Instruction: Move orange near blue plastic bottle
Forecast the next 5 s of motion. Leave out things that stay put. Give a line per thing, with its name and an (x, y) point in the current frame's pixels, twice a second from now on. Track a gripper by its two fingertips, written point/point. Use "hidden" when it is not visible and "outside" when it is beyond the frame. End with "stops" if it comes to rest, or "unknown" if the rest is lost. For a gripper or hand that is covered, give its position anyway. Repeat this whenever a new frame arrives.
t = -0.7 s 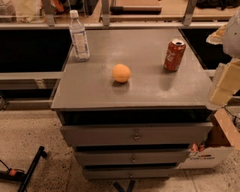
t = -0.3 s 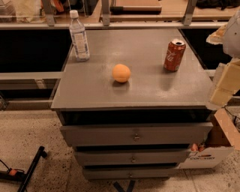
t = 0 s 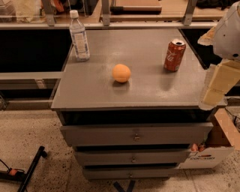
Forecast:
robot gripper with tan fingers: (205, 108)/(199, 42) (177, 110)/(170, 46) (168, 111)/(160, 48) (158, 106)/(151, 48) (146, 98)/(143, 49) (135, 91)/(136, 51) (129, 88)/(132, 53) (125, 88)/(128, 56) (121, 88)/(125, 59) (116, 84)/(119, 66) (115, 83)/(118, 67)

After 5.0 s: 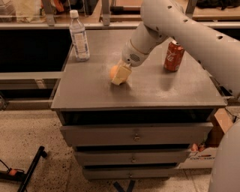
orange: (119, 74) (119, 65) (119, 59) (117, 56) (111, 53) (104, 50) (98, 50) (94, 51) (94, 51) stops
robot gripper with tan fingers: (115, 83)/(118, 67) (115, 73)/(118, 58) (115, 68)/(118, 52) (112, 65)/(115, 49) (105, 62)/(109, 46) (98, 58)/(103, 43) (92, 58)/(97, 44) (88, 59)/(93, 44) (88, 59)/(93, 45) stops

